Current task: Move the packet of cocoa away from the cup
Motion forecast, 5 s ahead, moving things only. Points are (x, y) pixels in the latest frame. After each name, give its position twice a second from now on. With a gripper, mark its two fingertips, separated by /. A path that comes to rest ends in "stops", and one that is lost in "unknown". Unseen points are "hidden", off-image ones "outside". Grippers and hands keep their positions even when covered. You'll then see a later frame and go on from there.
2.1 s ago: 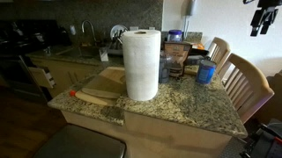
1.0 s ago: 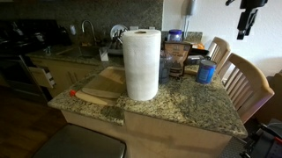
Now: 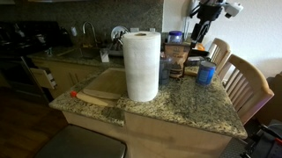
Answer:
gripper: (199, 41)/(193, 46) (205, 38)/(199, 44) (204, 39)/(198, 44) (201, 38)/(195, 43) (178, 39)/(168, 43) (179, 27)/(168, 30) (179, 29)/(168, 33) (181, 31)/(169, 35) (184, 35)/(172, 39) (184, 36)/(171, 40) (183, 41)/(171, 45)

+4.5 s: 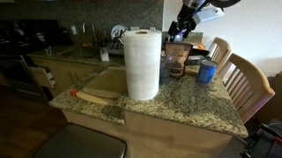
brown cacao nibs packet: (178, 59) (178, 59) (178, 59) (178, 59) (176, 56) (170, 44) (177, 25) (184, 6) (183, 6) (193, 36) (203, 55)
gripper: (184, 37)/(171, 41) (183, 41)/(171, 45) (186, 47)/(173, 51) (182, 49)/(175, 51) (177, 49)/(176, 49) (168, 32)/(168, 32) outside outside outside (189, 20)/(188, 20) (224, 44)/(224, 44)

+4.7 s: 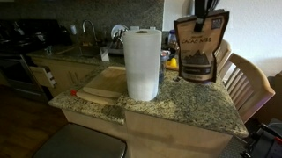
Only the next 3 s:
brown cacao nibs packet: (200, 47) (205, 60) (210, 72) (214, 84) (209, 81) stops
gripper: (196, 30)/(196, 30) (236, 50)/(236, 50) (242, 61)/(242, 62) (217, 73)/(217, 73) (212, 69)/(208, 71) (214, 62)/(201, 64) (224, 29)/(208, 31)

